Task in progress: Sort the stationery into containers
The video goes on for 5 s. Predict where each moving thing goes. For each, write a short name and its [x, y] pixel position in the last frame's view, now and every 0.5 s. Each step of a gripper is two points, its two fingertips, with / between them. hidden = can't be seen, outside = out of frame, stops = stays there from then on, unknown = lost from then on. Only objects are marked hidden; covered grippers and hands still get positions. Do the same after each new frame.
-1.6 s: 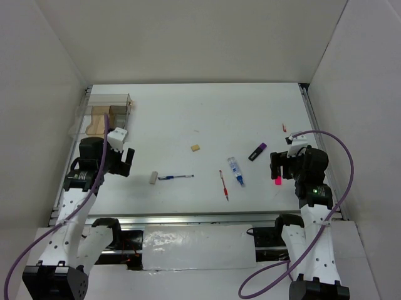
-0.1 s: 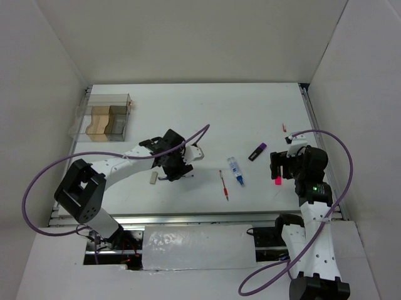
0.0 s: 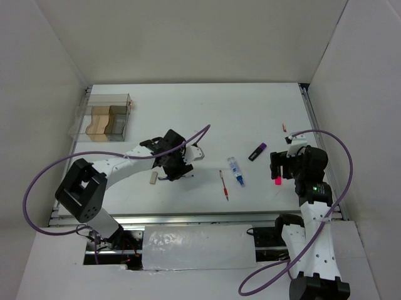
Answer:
blue pen: [176, 177] [176, 177] [175, 177] [151, 154] [118, 123] [94, 99] [99, 95] [102, 95] [102, 98] [105, 101] [108, 105]
robot's left gripper: [175, 167]/[179, 178] [176, 173]/[179, 181] [177, 176]/[178, 179] [180, 159]/[180, 159] [112, 94]/[113, 93] [93, 97]/[93, 96] [99, 96]/[99, 95] [102, 97]/[102, 96] [102, 100]/[102, 98] [102, 103]/[100, 94] [98, 90]/[98, 86]

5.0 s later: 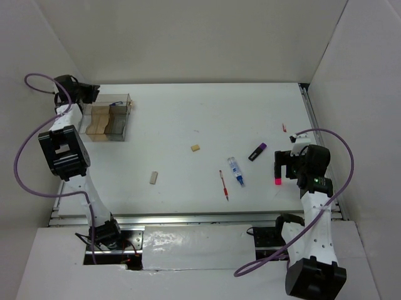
red pen cap: [284, 127] hidden hidden hidden [284, 127] [284, 127] [285, 128] [285, 129] [270, 132] [223, 135] [206, 157]
robot's left gripper: [98, 90]/[98, 86] [107, 104]/[119, 100] [141, 122]/[154, 126] [145, 124]/[157, 128] [150, 128]/[161, 132] [150, 127]/[161, 131] [150, 128]/[161, 131] [149, 128]/[160, 131] [142, 130]/[152, 132] [154, 138]/[159, 138] [177, 155]/[179, 155]
robot's right gripper: [276, 167]/[297, 165] [261, 164]/[279, 157] [273, 142]/[288, 142] [283, 130]/[293, 132] [285, 128]/[292, 129] [285, 124]/[291, 125] [284, 129]/[290, 130] [285, 129]/[287, 129] [273, 127]/[274, 127] [223, 136]/[224, 135] [207, 158]/[208, 157]

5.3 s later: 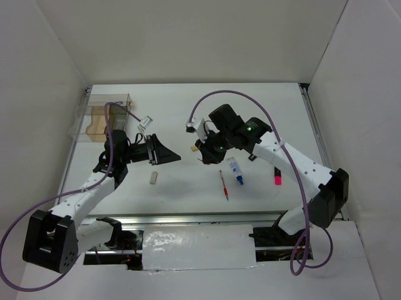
robot's left gripper: [179, 157]/[181, 157] [183, 160]/[186, 157] [184, 169]/[187, 164] [185, 167]/[187, 163] [185, 169]/[187, 165] [183, 168]/[184, 162] [184, 166]/[185, 162] [185, 165]/[187, 160] stops
robot's right gripper: [204, 161]/[205, 160] [199, 164]/[200, 162] [198, 164]/[199, 163] [197, 164]/[197, 162] [193, 166]/[193, 164] [196, 165]/[196, 164] [196, 166]/[196, 164] [194, 166]/[194, 165] [192, 166]/[192, 165] [192, 165]/[192, 164] [190, 171]/[194, 153]

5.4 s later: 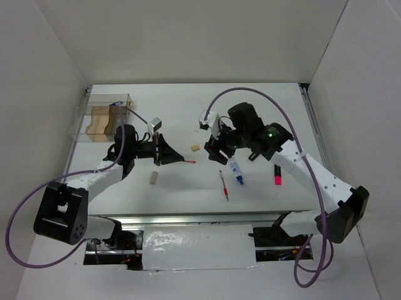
red pen: [224, 185] [224, 185] [224, 185] [224, 185] [224, 185] [224, 185] [224, 185] [224, 185] [224, 185] [223, 185] [214, 186]
red pen cap: [190, 161] [194, 158] [198, 158] [200, 159] [200, 158] [231, 150] [259, 146] [271, 146] stops
robot's left gripper: [184, 158]/[184, 158] [188, 153]/[188, 153] [193, 156]/[193, 156] [194, 155]/[194, 155] [194, 157]/[194, 155] [174, 121]/[178, 127] [208, 166]/[200, 177] [221, 176]/[212, 183] [224, 179]/[218, 183] [224, 182]/[221, 184] [218, 184]/[217, 184]
robot's right gripper: [209, 158]/[215, 142] [209, 174]/[211, 155] [202, 171]/[204, 157] [199, 166]/[201, 158] [199, 162]/[200, 161] [230, 156]/[231, 155] [261, 150]/[262, 150] [271, 153]/[272, 153] stops

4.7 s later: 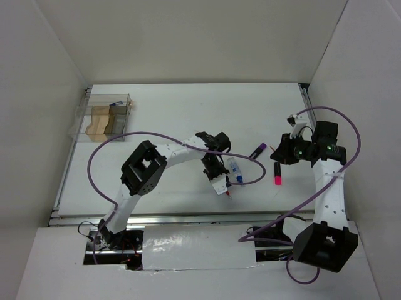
red pen: [222, 184] [209, 187] [193, 189] [194, 187] [196, 185] [194, 186] [169, 161] [181, 159] [190, 159] [191, 165] [191, 166]
red pen cap: [273, 149] [272, 148] [263, 149] [261, 148] [260, 148] [261, 148] [240, 164] [223, 175] [216, 173] [213, 168] [213, 168]
robot's left gripper: [221, 183]/[220, 184] [209, 185]/[208, 186] [190, 187]/[189, 190] [190, 184]/[191, 189] [195, 183]/[194, 188] [195, 185]/[195, 185] [181, 160]/[181, 160] [175, 157]/[175, 157] [188, 157]/[188, 157] [191, 167]/[191, 167] [191, 167]/[191, 167]
robot's right gripper: [272, 156]/[273, 156] [271, 154]/[272, 154] [261, 155]/[262, 154] [259, 155]/[260, 154] [259, 154]/[260, 154] [259, 154]/[260, 154] [240, 170]/[241, 169] [221, 188]/[222, 187] [218, 181]/[218, 180] [216, 173]/[216, 172] [215, 175]/[216, 174]

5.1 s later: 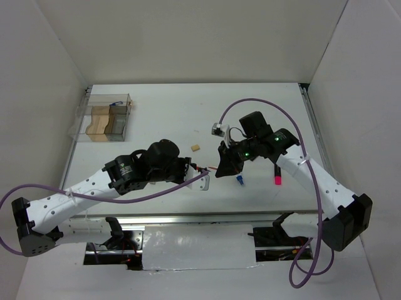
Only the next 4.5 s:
robot's left gripper: [191, 167]/[191, 167] [191, 167]/[191, 167] [191, 167]/[191, 167] [191, 167]/[191, 167] [191, 167]/[191, 167] [194, 169]/[194, 169] [194, 170]/[194, 170] [191, 171]/[191, 171] [193, 168]/[192, 172] [197, 159]/[196, 176]
robot's right gripper: [216, 175]/[216, 174] [216, 177]/[216, 176] [216, 178]/[216, 177] [215, 180]/[215, 179] [215, 180]/[215, 179] [213, 180]/[213, 179] [211, 180]/[211, 179] [208, 179]/[208, 178] [205, 177]/[205, 176] [203, 174]/[203, 173]

